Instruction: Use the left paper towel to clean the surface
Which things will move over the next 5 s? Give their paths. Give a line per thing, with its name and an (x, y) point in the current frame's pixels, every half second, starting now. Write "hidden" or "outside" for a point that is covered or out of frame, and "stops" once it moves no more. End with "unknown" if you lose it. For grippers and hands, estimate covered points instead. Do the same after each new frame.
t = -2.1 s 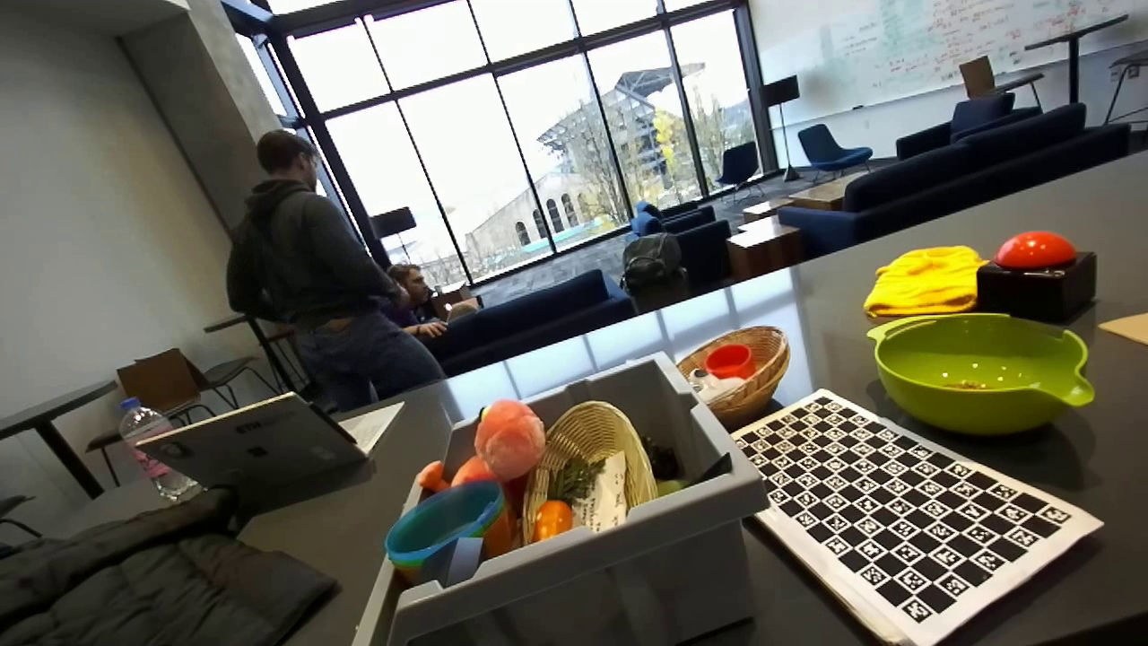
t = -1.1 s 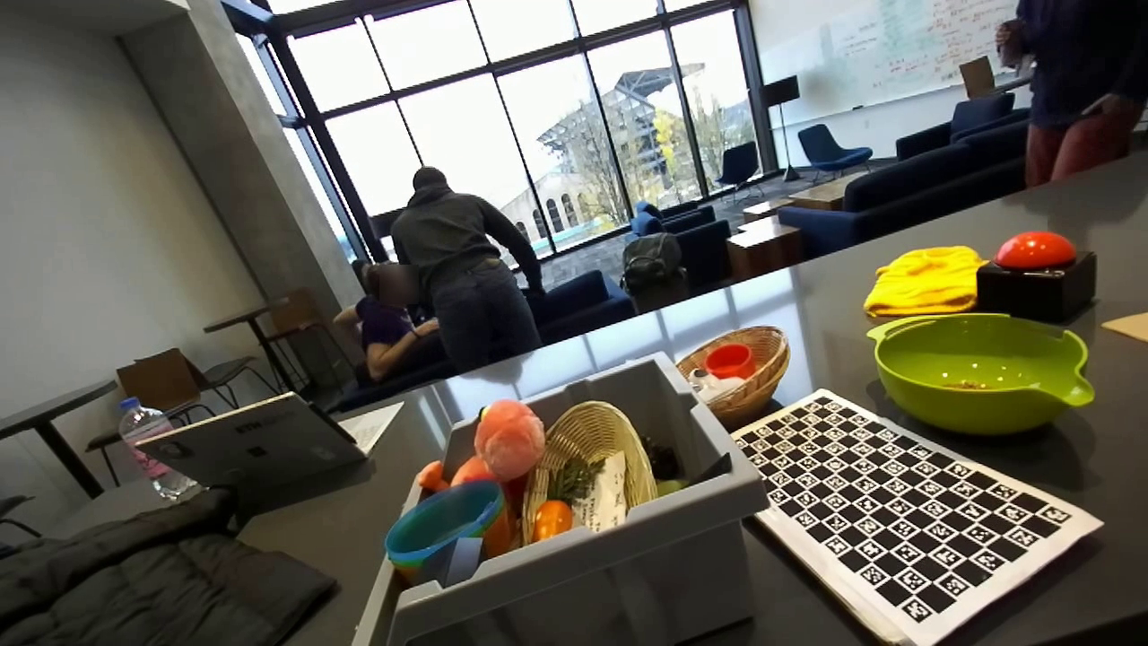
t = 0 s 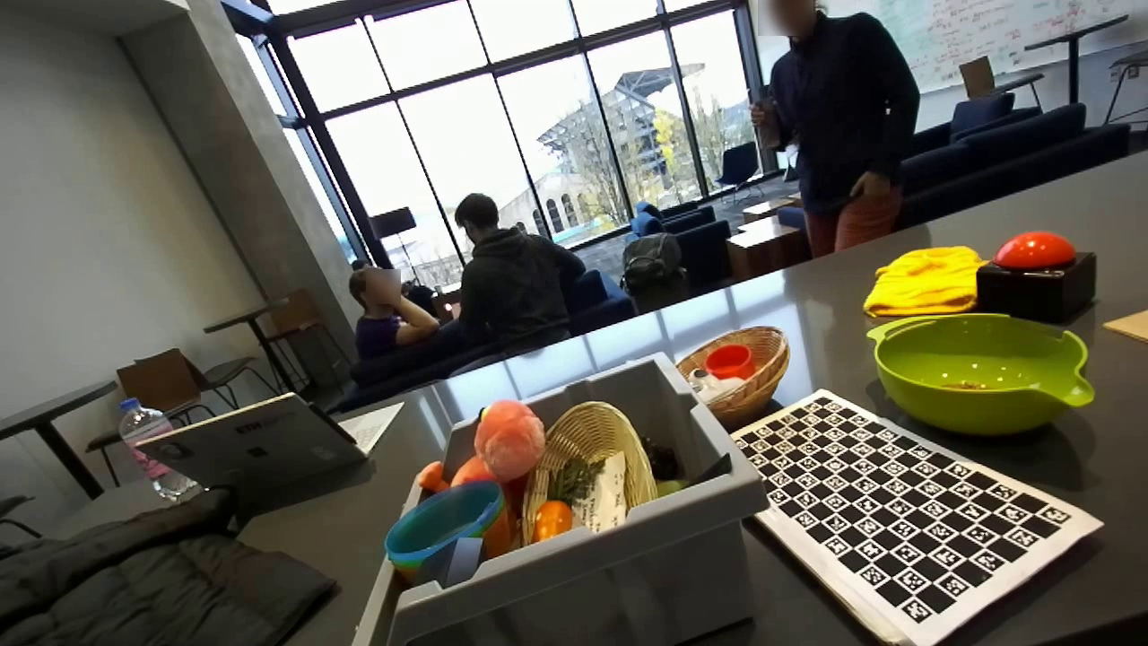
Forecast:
brown paper towel: (1134, 327) (1129, 334) (1125, 342) (1121, 351) (1119, 364) (1117, 378) (1120, 373) (1130, 342) (1131, 327) (1120, 336) (1115, 358)

